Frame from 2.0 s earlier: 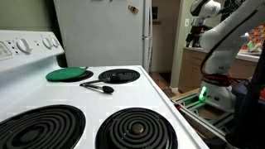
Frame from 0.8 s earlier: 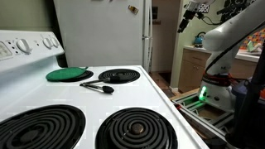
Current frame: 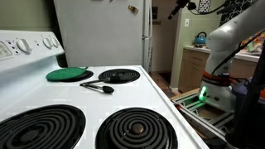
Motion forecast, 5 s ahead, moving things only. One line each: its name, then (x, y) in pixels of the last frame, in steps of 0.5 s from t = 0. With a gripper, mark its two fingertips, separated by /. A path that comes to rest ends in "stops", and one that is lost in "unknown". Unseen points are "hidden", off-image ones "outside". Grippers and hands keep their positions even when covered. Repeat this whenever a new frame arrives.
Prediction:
white freezer door: (147, 17) (147, 17) (147, 17) (147, 17) (147, 17) (147, 17) (147, 17) (147, 17) (148, 17) (152, 17) (155, 17)
gripper: (169, 19)/(169, 20) (168, 19)/(168, 19) (158, 18)/(159, 19) (157, 21)/(158, 22) (155, 21)/(156, 22) (154, 22)/(154, 23) (152, 23)/(151, 24) (149, 25)/(149, 26) (150, 25)/(150, 26) (159, 25)/(159, 26) (167, 24)/(166, 25)

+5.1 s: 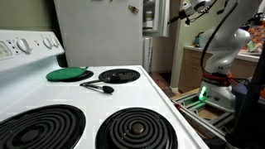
gripper: (168, 23)/(167, 24) (168, 22)/(168, 23) (169, 22)/(168, 24) (168, 23)/(167, 24) (172, 24)/(170, 25) (176, 24)/(174, 26) (176, 24)/(174, 26) (181, 21)/(179, 23) (185, 20)/(185, 21) (185, 17)/(186, 17) (183, 13)/(184, 13)

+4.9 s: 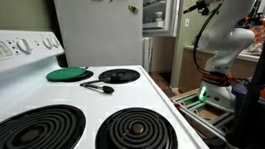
gripper: (183, 13)/(184, 13) (181, 13)/(182, 12) (179, 11)/(177, 11) (177, 12)/(174, 11) (177, 12)/(174, 12) (185, 14)/(180, 15) (185, 14)/(181, 15) (185, 14)/(181, 15) (190, 12)/(185, 14) (196, 11)/(192, 13) (195, 9)/(194, 9)

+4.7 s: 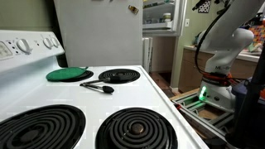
gripper: (196, 9)/(193, 10) (191, 9)/(192, 8) (178, 9)/(181, 7) (179, 8)/(182, 7) (179, 8)/(182, 7) (179, 8)/(182, 7) (175, 8)/(178, 6) (161, 11)/(161, 8) (156, 15)/(154, 12) (153, 17)/(152, 15) (154, 18)/(153, 16)

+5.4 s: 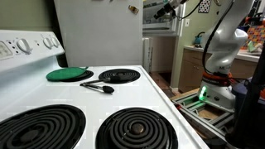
gripper: (155, 19)/(154, 18) (154, 18)/(153, 16) (151, 17)/(152, 14) (144, 19)/(146, 15) (139, 22)/(141, 19) (136, 23)/(139, 20) (133, 27)/(135, 24) (130, 28)/(133, 26) (129, 29)/(132, 28) (126, 29)/(129, 28) (125, 29)/(128, 28)

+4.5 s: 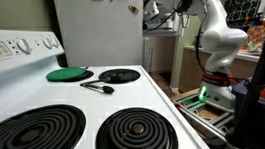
gripper: (127, 29)/(129, 28) (125, 29)/(128, 28) (125, 30)/(127, 29) (126, 29)/(128, 28) (130, 27)/(132, 27) (133, 24)/(134, 24) (135, 24)/(135, 24) (138, 23)/(136, 24) (139, 23)/(137, 24) (140, 20)/(137, 21) (146, 15)/(143, 16)

